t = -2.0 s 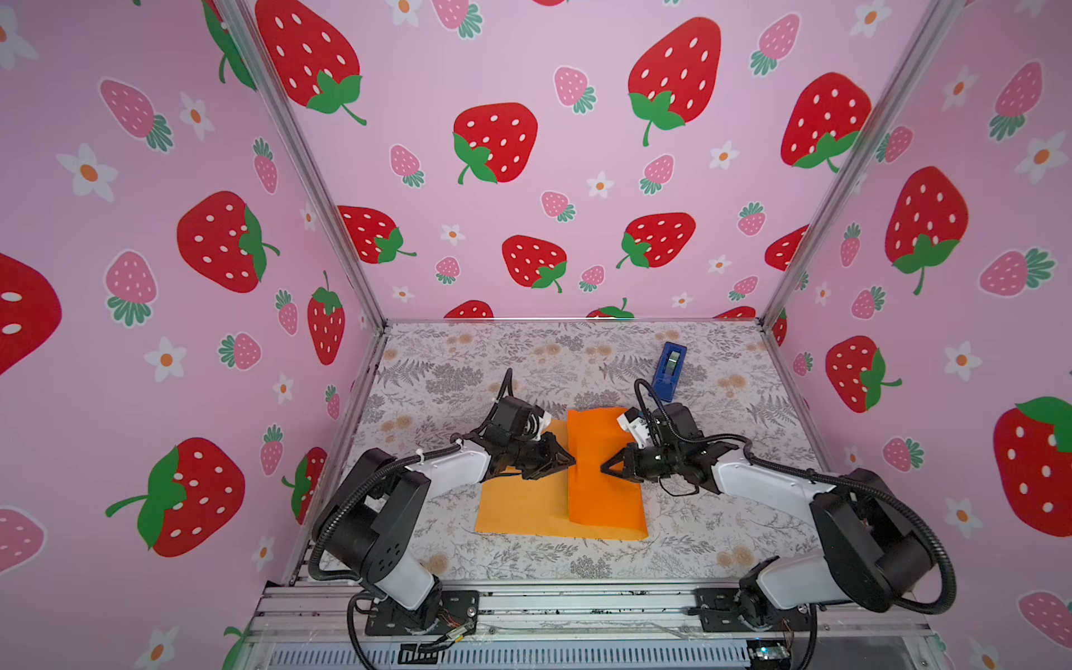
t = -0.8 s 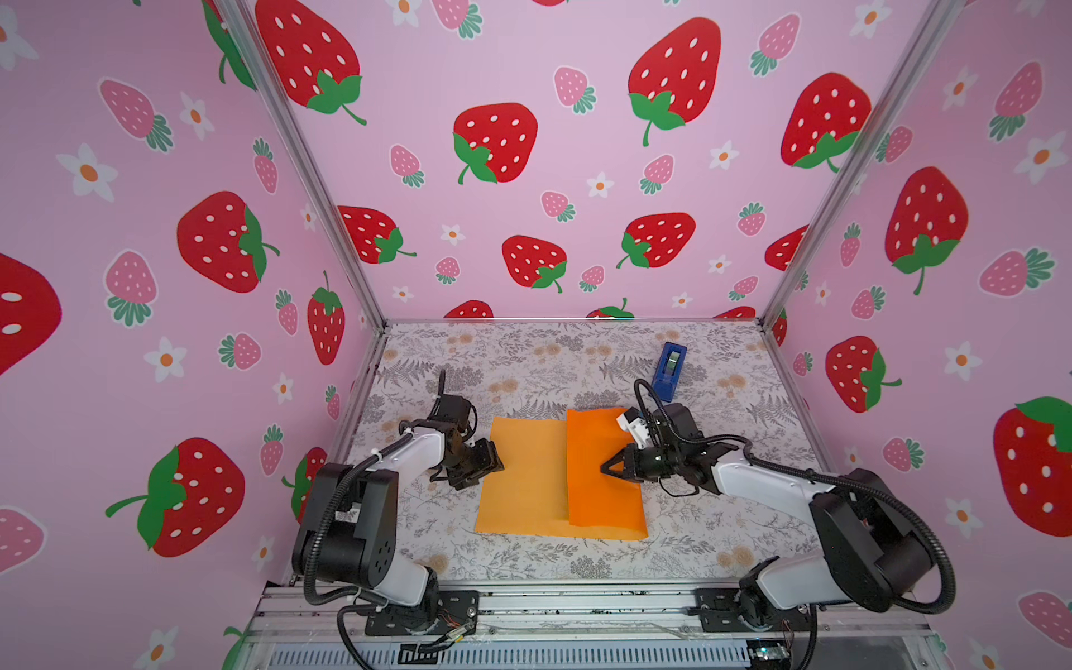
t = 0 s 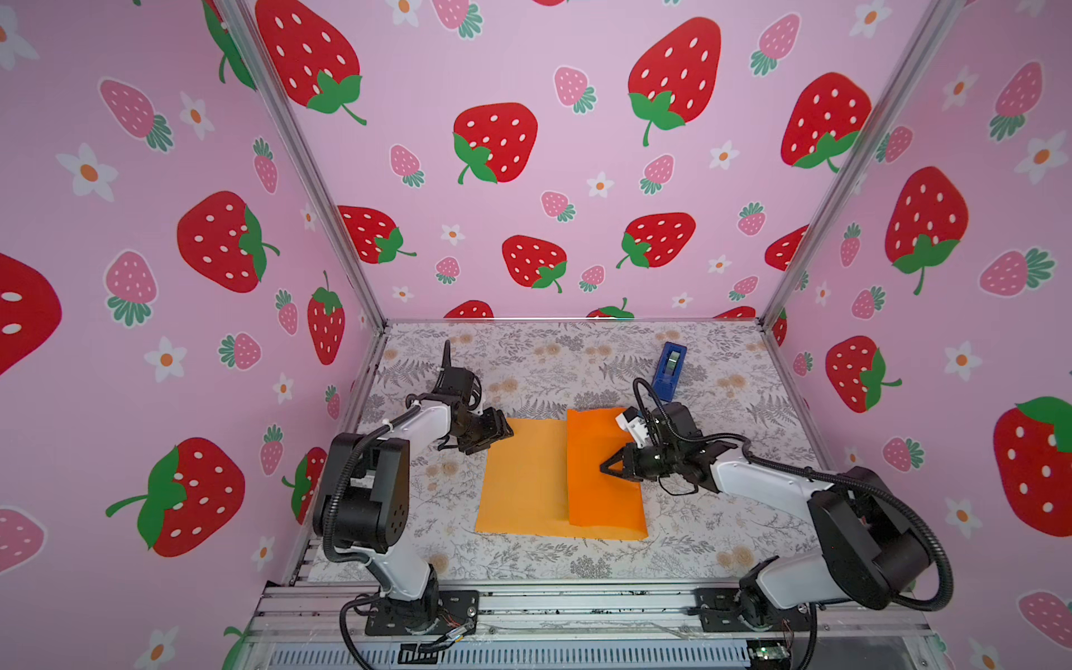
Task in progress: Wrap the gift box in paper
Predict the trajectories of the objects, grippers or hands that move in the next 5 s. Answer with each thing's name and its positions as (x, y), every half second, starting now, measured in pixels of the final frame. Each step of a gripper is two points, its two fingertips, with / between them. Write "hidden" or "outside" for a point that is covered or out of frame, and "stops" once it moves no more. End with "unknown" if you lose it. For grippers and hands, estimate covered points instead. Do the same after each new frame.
orange wrapping paper: (563, 476) (563, 476) (566, 478) (569, 479) (568, 477) (565, 473) (567, 472) (580, 474) (594, 475) stops
left gripper: (513, 430)/(507, 435) (516, 415)/(509, 420) (520, 433)/(511, 441) (520, 443)/(511, 453) (519, 446)/(511, 454) (521, 447)/(514, 453) (518, 456)/(513, 461) (534, 455)/(529, 460) (567, 452)/(561, 457) (589, 456)/(583, 461) (593, 461)/(588, 466)

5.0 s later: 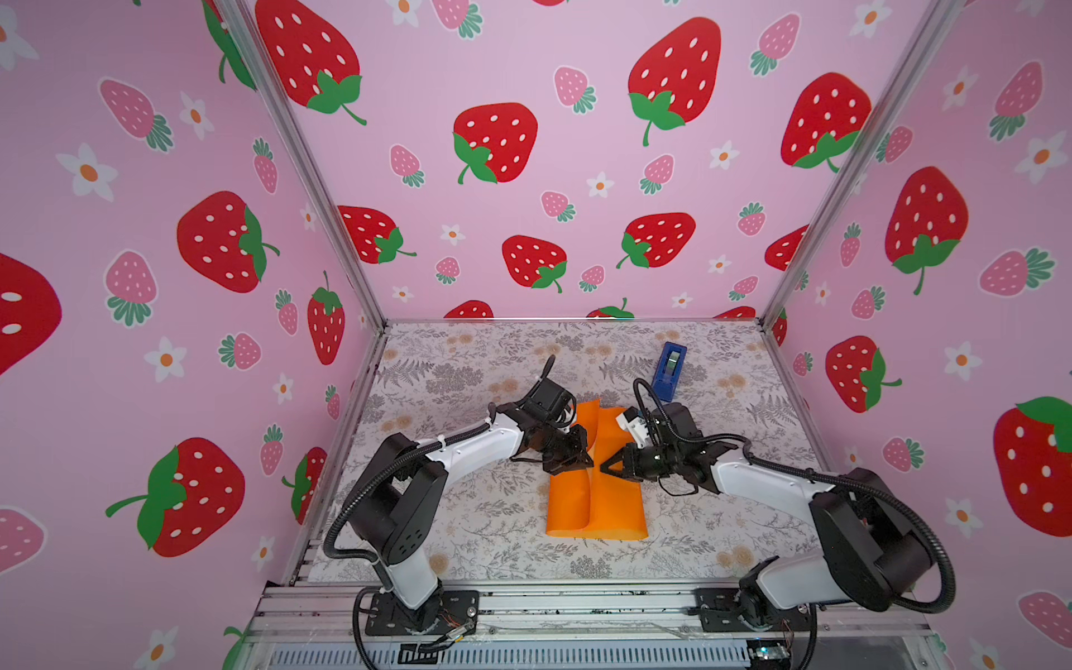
left gripper: (593, 461)/(588, 466) (594, 462)/(588, 467) (594, 462)/(588, 467) (596, 462)/(590, 467) (615, 457)/(609, 462) (623, 452)/(616, 457) stops
right gripper: (601, 467)/(605, 472) (612, 457)/(615, 463) (623, 450)/(626, 457) (623, 461)/(625, 467) stops

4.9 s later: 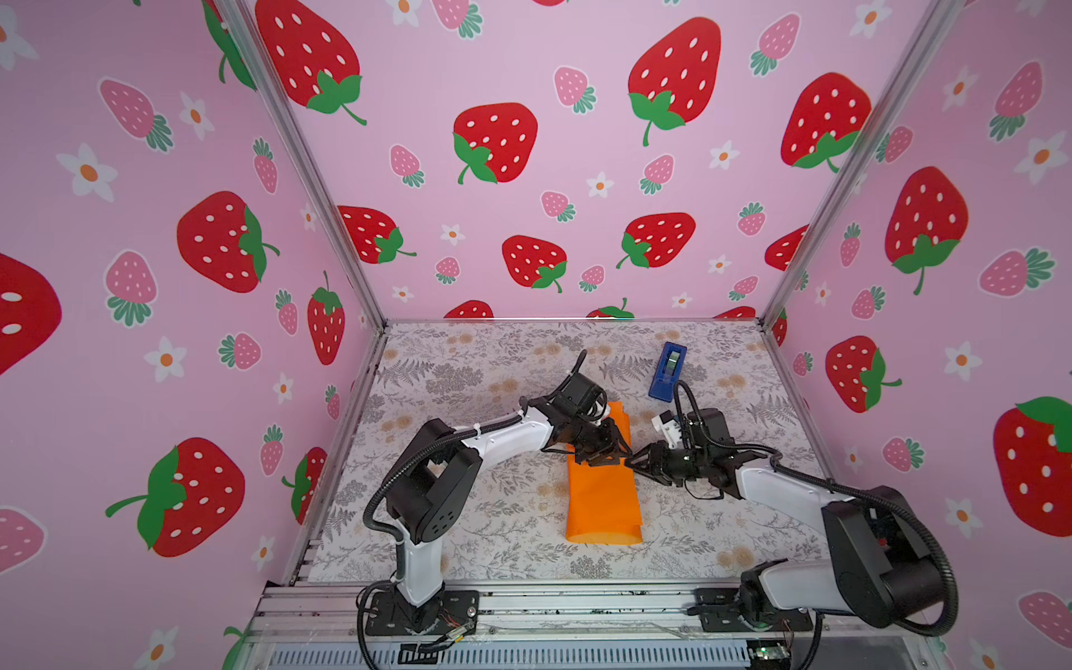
left gripper: (630, 454)/(621, 461) (622, 454)/(615, 459) (610, 463)/(599, 470) (613, 464)/(600, 471) (613, 464)/(600, 471) (613, 464)/(600, 471) (614, 464)/(601, 471) (616, 465)/(603, 472) (615, 466)/(603, 472) (615, 466)/(603, 472) (601, 457)/(588, 465)
right gripper: (626, 461)/(630, 467) (626, 461)/(630, 467) (628, 464)/(631, 470) (630, 476)/(633, 483) (631, 479)/(634, 485) (629, 482)/(632, 488) (629, 482)/(633, 489) (631, 485)/(635, 492) (630, 477)/(633, 484) (624, 466)/(626, 472) (611, 472)/(613, 480)

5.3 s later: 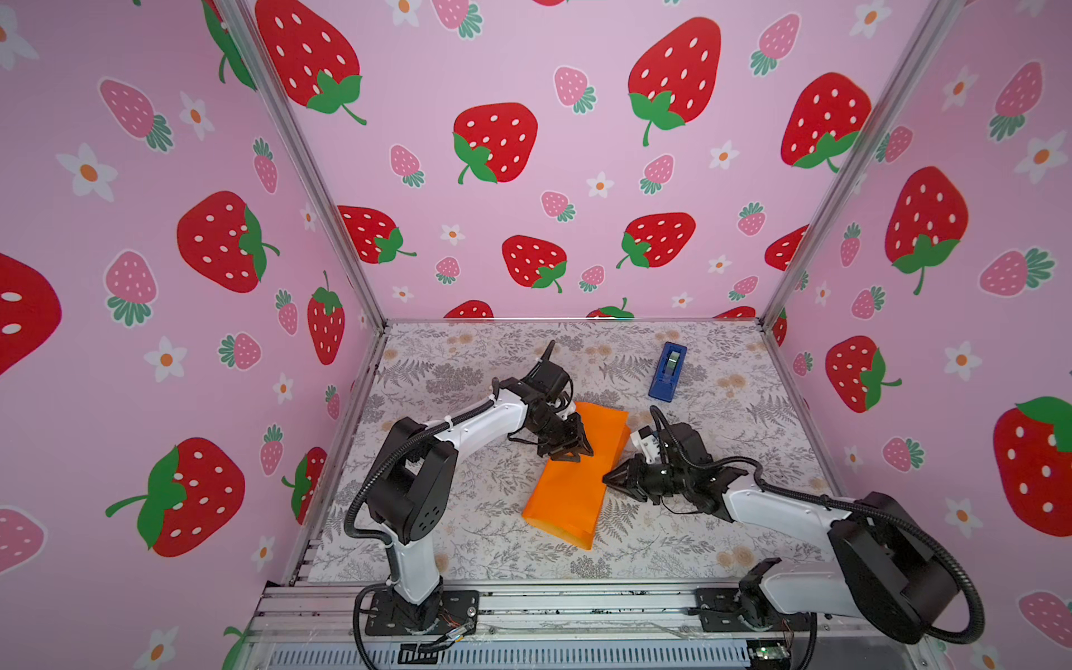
right gripper: (603, 477)/(606, 486) (596, 472)/(601, 480) (593, 459)/(598, 466) (586, 454)/(590, 460) (593, 450)/(597, 457) (619, 422)/(623, 428) (670, 366)/(673, 373) (673, 368)/(675, 374) (672, 364)/(674, 370) (671, 360)/(672, 366) (664, 374)/(665, 378)

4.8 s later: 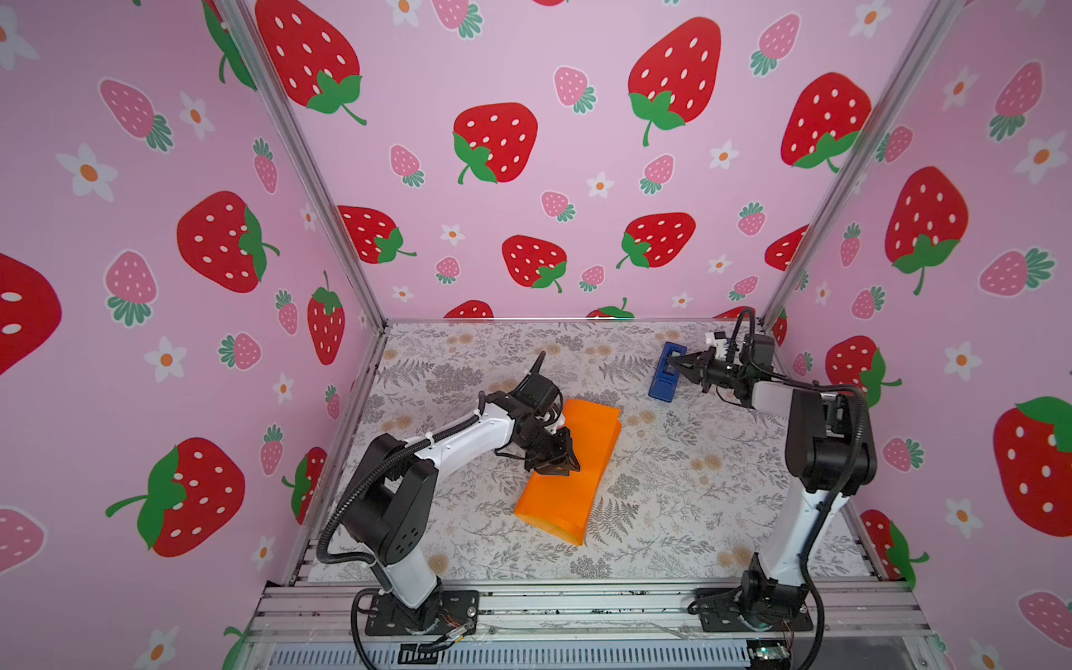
piece of clear tape: (670, 362) (658, 390) (653, 414) (655, 429) (655, 419) (598, 420) (594, 449) (592, 471) stops
right gripper: (670, 358)/(672, 363) (657, 392)/(658, 395) (653, 412)/(655, 415) (655, 427)/(657, 430) (655, 417)/(657, 420) (596, 419)/(598, 422) (592, 450)/(595, 454) (591, 473)/(593, 478) stops

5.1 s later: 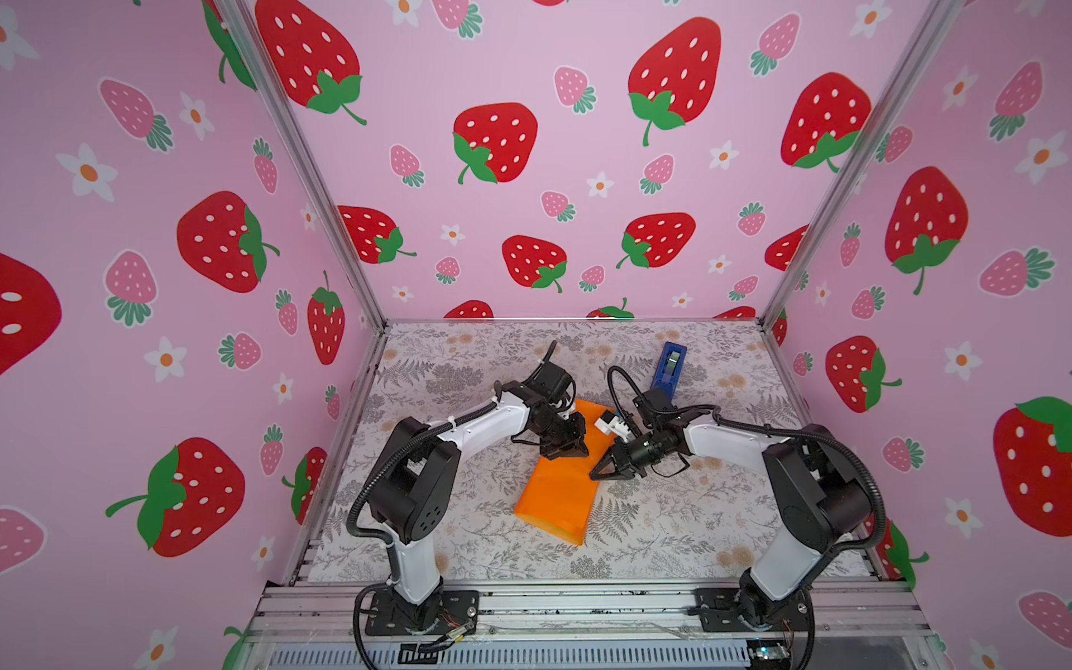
right gripper: (590, 474)/(593, 479) (605, 474)/(611, 481) (603, 454)/(610, 461) (586, 451)/(593, 457) (588, 459)/(595, 464) (602, 472)/(609, 478) (602, 478)/(609, 484) (598, 485)/(605, 490) (597, 486)/(604, 492) (594, 473)/(602, 483) (593, 470)/(601, 480)

